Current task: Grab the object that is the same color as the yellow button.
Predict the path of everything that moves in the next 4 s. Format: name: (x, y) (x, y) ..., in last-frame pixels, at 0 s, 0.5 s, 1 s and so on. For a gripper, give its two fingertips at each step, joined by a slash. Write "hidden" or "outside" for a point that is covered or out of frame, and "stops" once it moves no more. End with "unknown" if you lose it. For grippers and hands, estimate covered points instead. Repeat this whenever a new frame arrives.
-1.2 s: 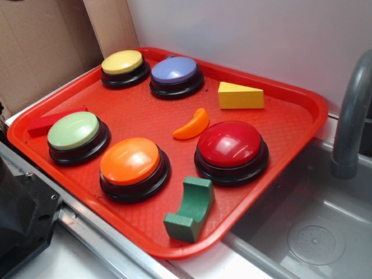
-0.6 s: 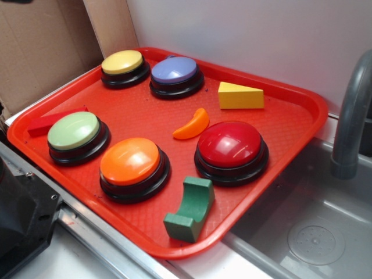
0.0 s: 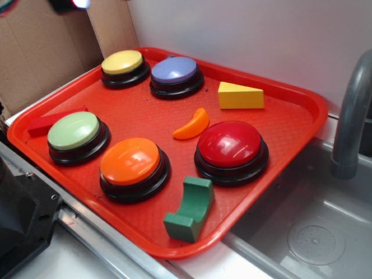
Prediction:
yellow wedge block: (240, 96) (240, 96) (240, 96) (238, 98) (236, 100) (234, 102) (205, 78) (170, 47) (149, 29)
orange toy fruit slice: (194, 126) (194, 126) (194, 126) (194, 128) (194, 131) (194, 133) (191, 135) (187, 138) (185, 139)
robot's right gripper: (93, 16)/(143, 0) (179, 60)/(225, 39) (205, 93)/(246, 73) (206, 103)/(243, 84) (210, 110)/(248, 92) (214, 119)/(253, 103) (211, 122)/(233, 114) (184, 91)/(208, 91) (130, 15)/(150, 19)

